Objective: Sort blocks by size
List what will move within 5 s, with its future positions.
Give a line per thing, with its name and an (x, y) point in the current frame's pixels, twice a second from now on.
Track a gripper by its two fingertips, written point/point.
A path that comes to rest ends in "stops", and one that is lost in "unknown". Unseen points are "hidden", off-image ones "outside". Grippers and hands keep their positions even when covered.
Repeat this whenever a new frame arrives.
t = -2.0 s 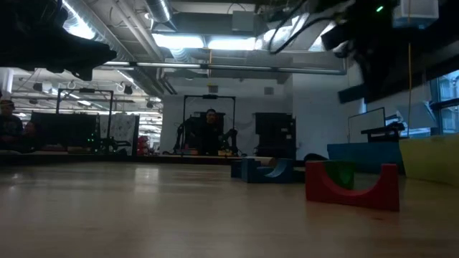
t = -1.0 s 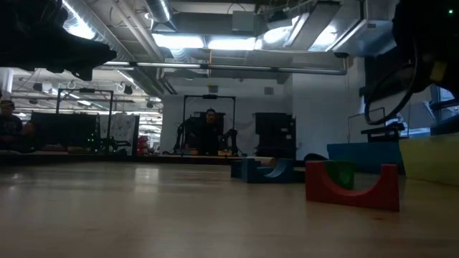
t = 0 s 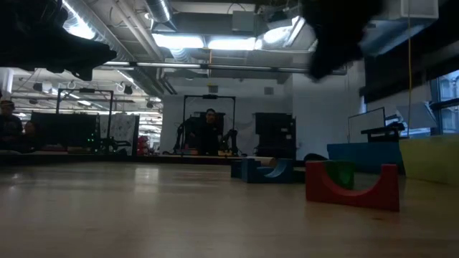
wooden cylinder block: (261, 162) (261, 162) (261, 162) (261, 162) (263, 162) (288, 140) (323, 122) (344, 129) hidden hidden hidden
robot's right gripper: (313, 80)/(320, 85) (250, 112)/(260, 117) (243, 148)/(253, 151) (247, 165)/(257, 166) (252, 171)/(259, 171) (269, 147)/(275, 145) (318, 131)/(322, 127) (339, 135)/(345, 131) (338, 137)/(348, 132) (324, 134)/(322, 131) (334, 127)/(327, 128)

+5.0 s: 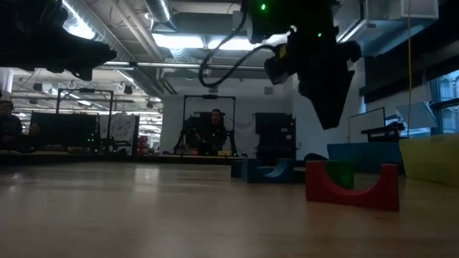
bright green block: (338, 175) (338, 175) (338, 175) (339, 175) (349, 168) (359, 161) hidden hidden hidden hidden hidden
robot's right gripper: (334, 127)/(327, 128) (331, 118)/(328, 124) (330, 147)/(335, 147) (339, 169)/(343, 168) (335, 174)/(335, 174) (360, 148)/(360, 148) outside outside outside outside (456, 58)/(428, 77)

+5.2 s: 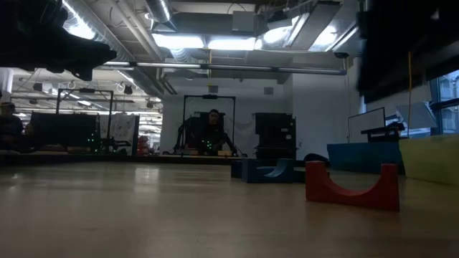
red arch block: (352, 186) (352, 186) (352, 183) (354, 183) (355, 186) (370, 169) (411, 127) (443, 93) hidden hidden hidden
robot's right gripper: (372, 78)/(368, 91) (308, 119)/(316, 127) (319, 167)/(325, 165) (337, 168)/(340, 165) (339, 181)/(343, 177) (345, 208)/(348, 202) (350, 202)/(350, 199) outside outside outside outside

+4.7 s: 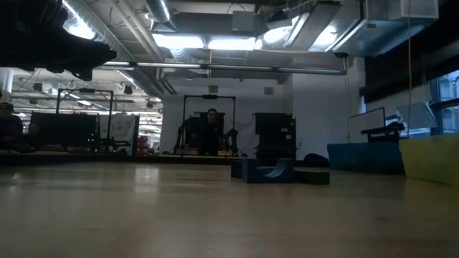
dark green flat block: (309, 177) (309, 177) (309, 177) (309, 177) (309, 177) (309, 177) (310, 177) (330, 160) (364, 133) (397, 105) (455, 108)
blue arch block: (268, 171) (268, 171) (268, 171) (268, 171) (268, 171) (268, 171) (268, 171) (265, 171) (260, 172) (255, 172) (255, 172)
robot's right gripper: outside outside outside (312, 85)/(308, 85) (279, 112)/(287, 115) (306, 164)/(311, 160) (309, 174)/(316, 168) (310, 187)/(315, 183) (352, 158)/(353, 154) (412, 109)/(409, 104) outside

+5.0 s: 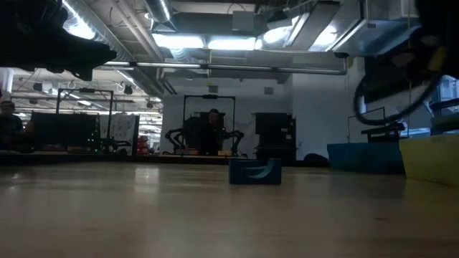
robot's right gripper: outside outside outside (329, 63)/(314, 78) (252, 123)/(249, 125) (246, 173)/(245, 171) (240, 177)/(240, 174) (241, 153)/(241, 152) (241, 153)/(241, 152) (242, 177)/(241, 169) (233, 181)/(232, 177)

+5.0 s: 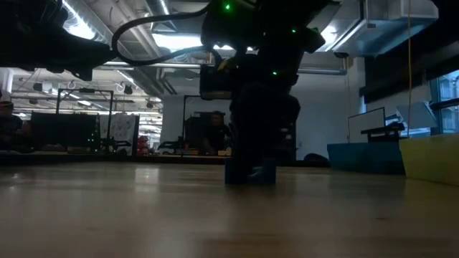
blue arch block: (250, 172) (303, 151) (362, 135) (371, 123) hidden hidden hidden hidden hidden hidden hidden
robot's right gripper: (233, 181)/(232, 177) (277, 172)/(273, 171) (364, 150)/(349, 149) (367, 134)/(352, 130) (455, 126)/(427, 126) outside outside outside (353, 108)/(329, 93) (259, 134)/(245, 129) (242, 145)/(232, 141)

